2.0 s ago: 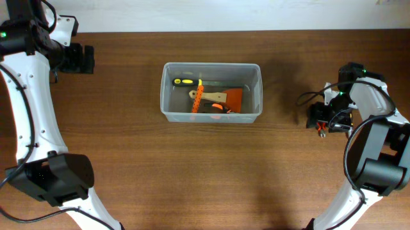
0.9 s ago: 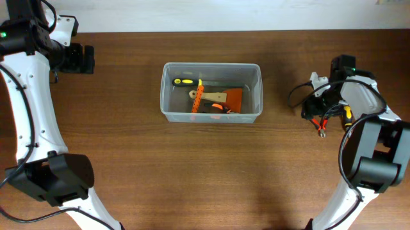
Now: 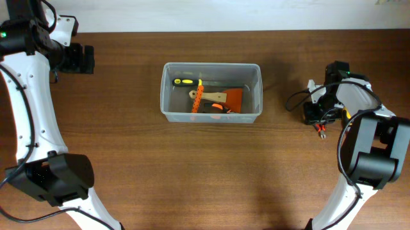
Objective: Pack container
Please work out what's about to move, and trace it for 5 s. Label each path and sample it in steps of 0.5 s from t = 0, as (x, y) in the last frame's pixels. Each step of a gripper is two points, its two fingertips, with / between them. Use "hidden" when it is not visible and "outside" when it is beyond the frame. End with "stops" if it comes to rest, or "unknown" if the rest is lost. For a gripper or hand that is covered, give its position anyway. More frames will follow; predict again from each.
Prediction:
red-handled cutting pliers: (320, 127) (320, 130) (315, 80) (217, 65) (197, 98) (188, 103) (188, 107) stops
right gripper: (310, 120)/(324, 119) (312, 123)/(319, 122) (311, 71)/(318, 70) (218, 69)/(222, 63) (202, 100)/(201, 94) (196, 104)/(195, 96) (195, 105)/(197, 93) (200, 97)/(205, 89) (202, 99)/(210, 92) (206, 100)/(213, 94) (211, 97)/(217, 92)

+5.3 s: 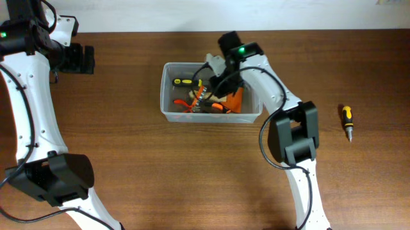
orange bit holder strip: (199, 99) (195, 99) (193, 98) (187, 100) (185, 100) (187, 100) (186, 100) (186, 101) (193, 96) (190, 102) (188, 105)
orange scraper with wooden handle: (219, 98) (218, 98) (218, 98) (218, 98) (218, 98) (218, 98) (218, 98) (218, 98) (225, 93) (222, 97) (220, 99)
orange and black pliers: (222, 109) (222, 109) (222, 109) (222, 109) (222, 109) (222, 109) (222, 109) (222, 109) (231, 103) (227, 108) (224, 110)
right gripper: (215, 95)/(220, 91) (205, 99)/(211, 95) (199, 103)/(206, 98) (192, 104)/(198, 99) (193, 103)/(199, 97) (195, 103)/(202, 98) (189, 107)/(196, 102) (186, 109)/(192, 103) (215, 101)/(221, 97) (199, 108)/(205, 103) (187, 100)/(193, 95)

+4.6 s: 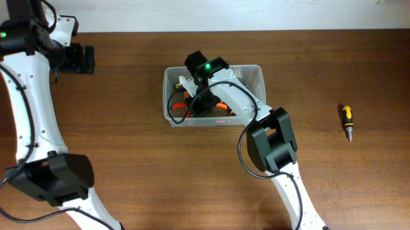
red-handled cutting pliers: (184, 109) (182, 100) (179, 98) (179, 99) (179, 99) (179, 98) (181, 100) (200, 108) (209, 108) stops
right gripper: (193, 111)/(199, 105) (185, 97)/(191, 93) (180, 97)/(186, 93) (178, 101)/(184, 95) (178, 101)/(182, 94) (178, 99)/(182, 93) (181, 100)/(185, 94) (196, 107)/(201, 102) (204, 107)/(209, 103) (237, 68)/(245, 65) (281, 78)/(291, 77)

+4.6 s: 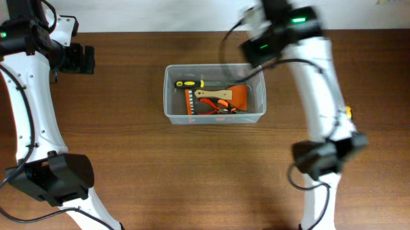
stubby yellow and black screwdriver: (348, 122) (348, 122) (348, 122) (347, 122) (344, 122) (322, 82) (283, 71) (235, 84) (235, 84) (234, 85) (236, 82)
right gripper: (245, 59)/(253, 56) (290, 83)/(301, 82) (334, 106)/(348, 108) (342, 115)/(352, 115) (339, 115)/(348, 116) (317, 76)/(326, 75) (277, 68)/(284, 64) (229, 88)/(233, 79) (229, 86)/(233, 78) (231, 89)/(233, 80) (233, 91)/(234, 76)

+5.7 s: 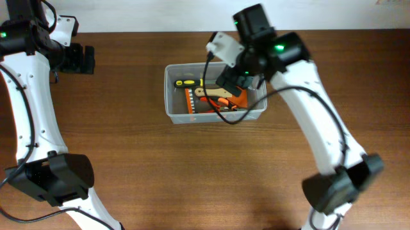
right gripper: (224, 87)/(235, 72) (252, 88)/(252, 78) (274, 94)/(280, 93) (262, 98)/(267, 98) (270, 86)/(276, 85) (304, 69)/(326, 76) (343, 51)/(385, 69) (351, 62)/(401, 78) (350, 79)/(407, 93) (329, 137)/(385, 135) (294, 153)/(334, 151)

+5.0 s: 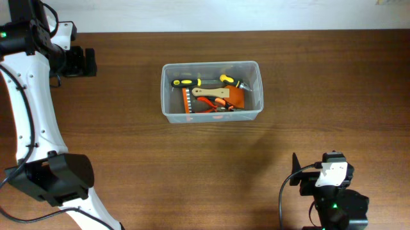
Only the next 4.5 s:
left gripper: (90, 49)/(76, 47) (90, 49)/(76, 47) (90, 49)/(76, 47) (91, 48)/(76, 45) (106, 80)/(66, 75) (124, 117)/(63, 110) (139, 142)/(94, 135) (146, 153)/(109, 146) stops
right gripper: (294, 153)/(334, 151) (290, 156)/(329, 154) (286, 167)/(324, 161) stops

